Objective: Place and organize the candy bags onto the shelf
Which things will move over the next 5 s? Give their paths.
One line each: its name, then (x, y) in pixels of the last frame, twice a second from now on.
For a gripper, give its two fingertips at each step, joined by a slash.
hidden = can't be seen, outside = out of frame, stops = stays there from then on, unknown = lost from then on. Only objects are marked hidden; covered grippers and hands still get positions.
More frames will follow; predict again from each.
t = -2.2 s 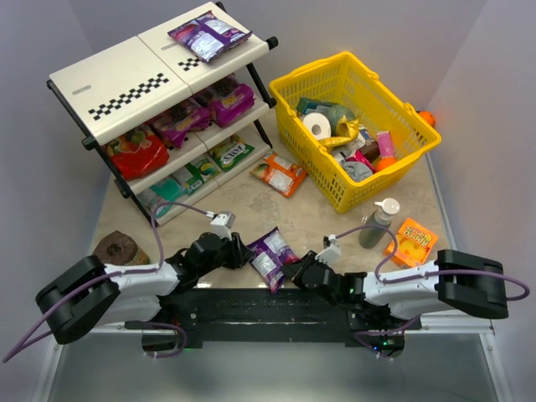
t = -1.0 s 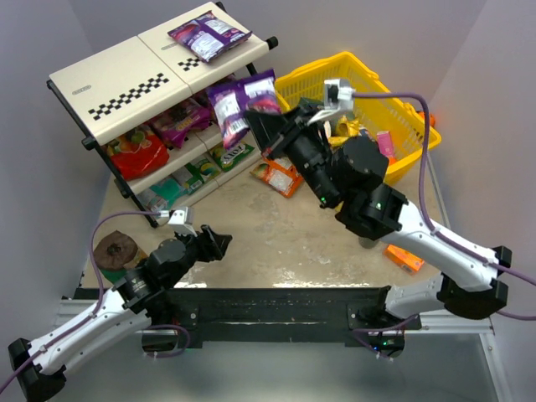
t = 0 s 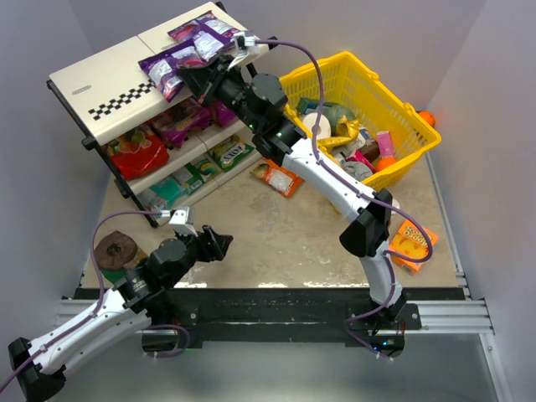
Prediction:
purple candy bag: (173, 69) (169, 68) (168, 68) (168, 68) (165, 66) (162, 64) stops
robot's right gripper: (178, 70)/(179, 70) (179, 73)/(184, 73) (191, 79)/(205, 83) (193, 81)/(202, 84) (185, 71)/(189, 72) (181, 69)/(182, 69) (193, 79)/(209, 83) (257, 146)/(279, 150) (274, 196)/(292, 201) (278, 190)/(292, 195) (287, 194)/(291, 195)

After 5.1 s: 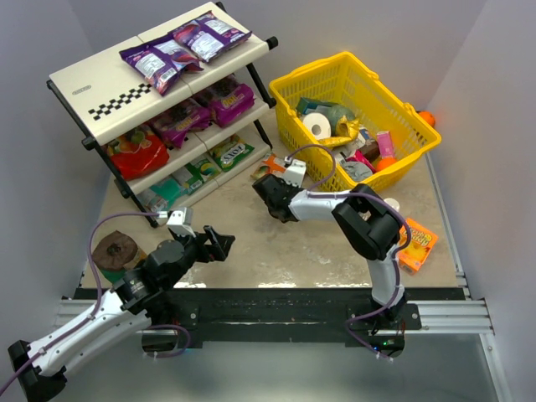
orange candy bag: (279, 174) (275, 194) (266, 222) (265, 222) (265, 222) (264, 221) (263, 218) (265, 201) (260, 152) (210, 126) (145, 112)
robot's left gripper: (209, 234)/(232, 236) (208, 234)/(232, 235) (213, 235)/(238, 234) (222, 232)/(246, 232) (222, 229)/(246, 228) (217, 229)/(241, 229) (212, 232)/(236, 231) (208, 236)/(233, 235) stops
robot's right gripper: (289, 194)/(289, 194) (283, 207)/(283, 207) (247, 256)/(265, 254) (273, 251)/(296, 258) (268, 234)/(282, 249) (266, 225)/(274, 240) (271, 226)/(272, 228) (268, 211)/(268, 211) (261, 149)/(261, 149) (205, 86)/(206, 86) (125, 92)/(125, 92)

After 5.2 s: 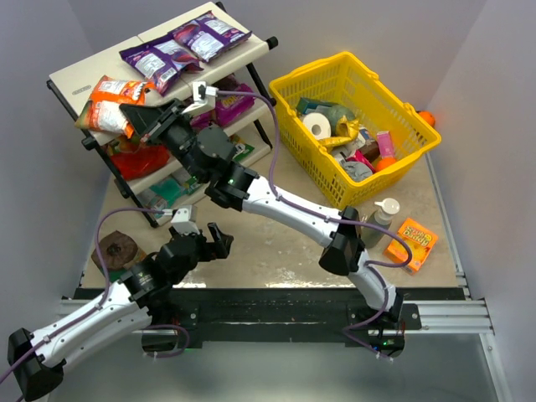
orange candy bag: (114, 106) (118, 104) (123, 102) (126, 100) (120, 99) (118, 98) (118, 97) (118, 97) (113, 97) stops
robot's right gripper: (122, 105)/(122, 105) (130, 98)/(130, 98) (123, 110)/(134, 112) (139, 114)/(149, 116) (138, 114)/(138, 114) (136, 112)/(137, 112) (134, 120)/(145, 121) (135, 113)/(143, 113) (129, 113)/(131, 113) (126, 108)/(135, 108) (170, 140)/(200, 132)

